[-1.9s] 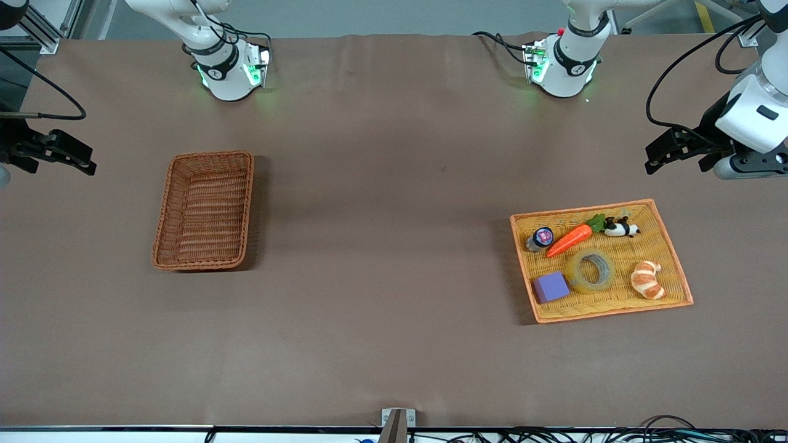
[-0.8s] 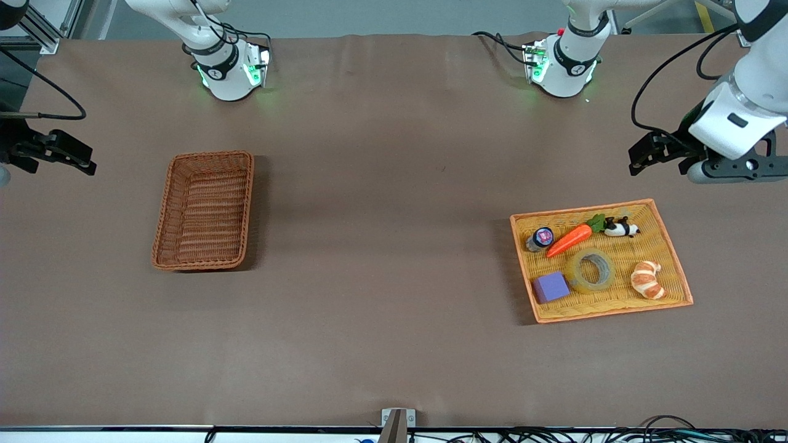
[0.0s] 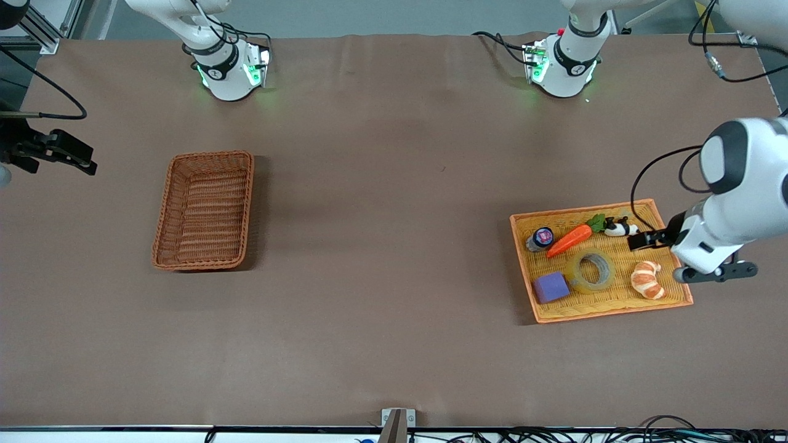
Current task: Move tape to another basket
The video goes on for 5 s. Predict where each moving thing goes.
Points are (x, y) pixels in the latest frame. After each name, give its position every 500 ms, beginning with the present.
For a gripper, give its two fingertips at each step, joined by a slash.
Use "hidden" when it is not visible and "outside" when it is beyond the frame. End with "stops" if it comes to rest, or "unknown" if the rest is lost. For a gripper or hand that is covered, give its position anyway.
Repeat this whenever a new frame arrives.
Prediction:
yellowish tape roll: (591, 269) (591, 269) (591, 269) (591, 269) (592, 269) (612, 257) (606, 244) (530, 238) (455, 231) (386, 227) (346, 228)
robot's left gripper: (632, 247)/(672, 242) (597, 263)/(632, 260) (587, 267)/(621, 265) (583, 267)/(615, 266) (589, 272)/(608, 271) (608, 269)/(616, 269) (642, 239)/(651, 240) (564, 235)/(573, 236) (477, 233)/(485, 234) (394, 226)/(402, 228) (354, 228)/(361, 229)

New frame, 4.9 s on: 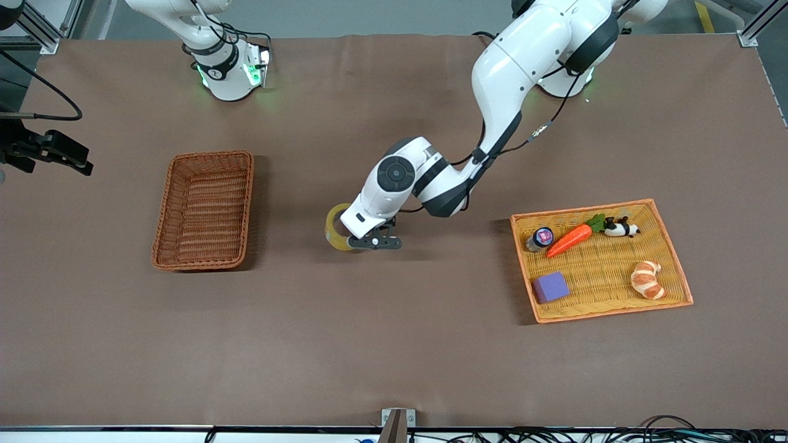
yellowish tape roll: (346, 228) (347, 231) (346, 233) (346, 233) (346, 233) (346, 233) (345, 235) (343, 240) (341, 245) (286, 236) (211, 221)
robot's left gripper: (356, 228)/(364, 228) (356, 230)/(364, 230) (347, 239)/(372, 239) (404, 242)/(443, 240) (481, 232)/(524, 230) (543, 201)/(592, 201) (602, 191)/(652, 186) (608, 196)/(658, 190) (639, 191)/(690, 188) (651, 170)/(701, 171) (646, 169)/(695, 170)
robot's right gripper: (35, 168)/(88, 170) (35, 168)/(88, 170) (42, 170)/(96, 171) (174, 206)/(220, 203) (286, 231)/(323, 228) (314, 238)/(346, 233) (318, 237)/(348, 232) (328, 236)/(340, 235) (327, 244)/(335, 244) (264, 241)/(273, 242) (176, 224)/(186, 223)

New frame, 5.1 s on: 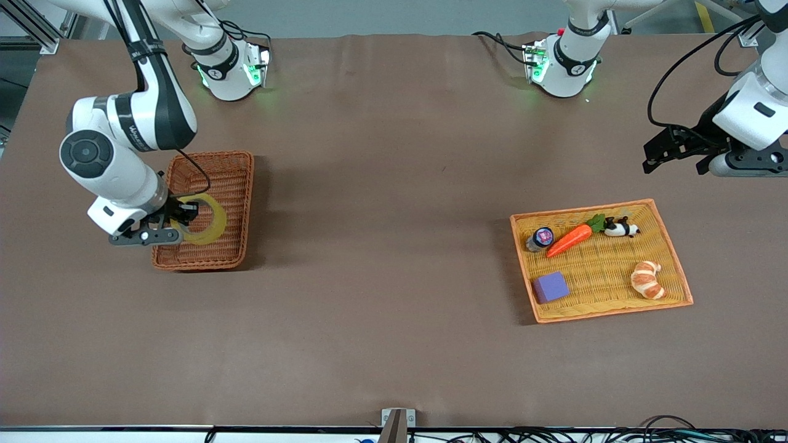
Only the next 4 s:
robot's left gripper: (646, 170)/(695, 171) (631, 172)/(679, 175) (631, 177)/(679, 176) (635, 177)/(684, 176) (636, 177)/(684, 176) (639, 177)/(688, 176) stops
robot's right gripper: (174, 222)/(184, 221) (185, 211)/(193, 210) (187, 215)/(195, 214) (167, 222)/(193, 219) (102, 211)/(147, 207) (55, 185)/(108, 183) (46, 150)/(100, 153) (32, 152)/(87, 157) (35, 149)/(90, 154)

